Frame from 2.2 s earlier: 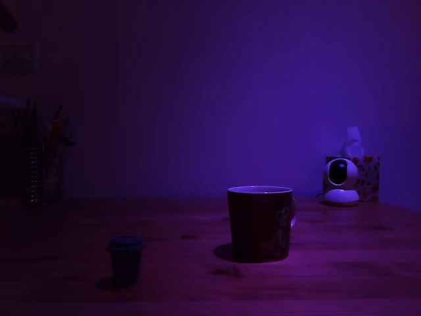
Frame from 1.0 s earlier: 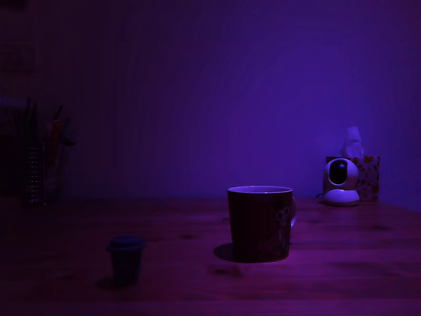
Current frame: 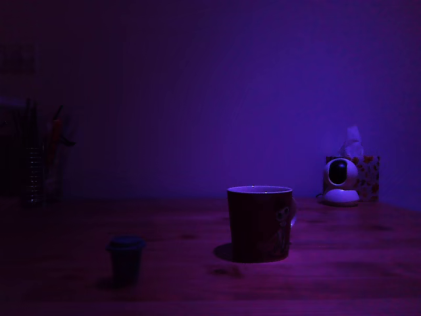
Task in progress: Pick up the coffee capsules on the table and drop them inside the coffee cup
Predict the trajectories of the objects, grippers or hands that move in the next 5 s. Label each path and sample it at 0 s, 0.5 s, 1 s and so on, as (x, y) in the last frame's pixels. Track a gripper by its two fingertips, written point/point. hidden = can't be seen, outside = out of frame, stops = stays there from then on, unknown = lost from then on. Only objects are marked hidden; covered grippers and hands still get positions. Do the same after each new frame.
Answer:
gripper: outside outside outside (33, 156)/(32, 146) (51, 199)/(61, 200) (67, 249)/(78, 254) (91, 264)/(101, 272) (114, 271)/(123, 282) (121, 271)/(129, 282) (127, 257)/(137, 265) (135, 253)/(147, 261)

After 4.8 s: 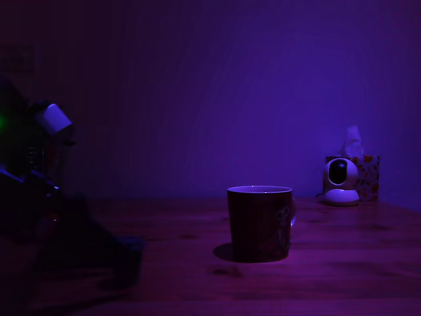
dark coffee capsule: (126, 261) (126, 261) (124, 259) (126, 257) (128, 238) (145, 158) (176, 120) (211, 126) (242, 138) (250, 166) (252, 173)
gripper: (128, 253)/(138, 262) (139, 269)/(151, 279) (138, 269)/(148, 277) (139, 273)/(145, 277) (142, 261)/(148, 263) (161, 171)/(167, 170) (195, 120)/(201, 114) (225, 118)/(233, 113) (253, 154)/(263, 150) (255, 189)/(265, 188) (259, 191)/(274, 190)

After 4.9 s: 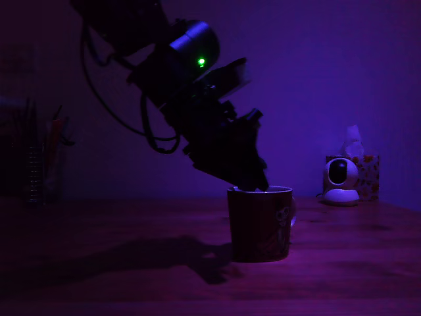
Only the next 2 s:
gripper: (258, 191)/(269, 190) (253, 194)/(276, 194) (256, 184)/(266, 183) (249, 168)/(249, 168) (201, 101)/(201, 101)

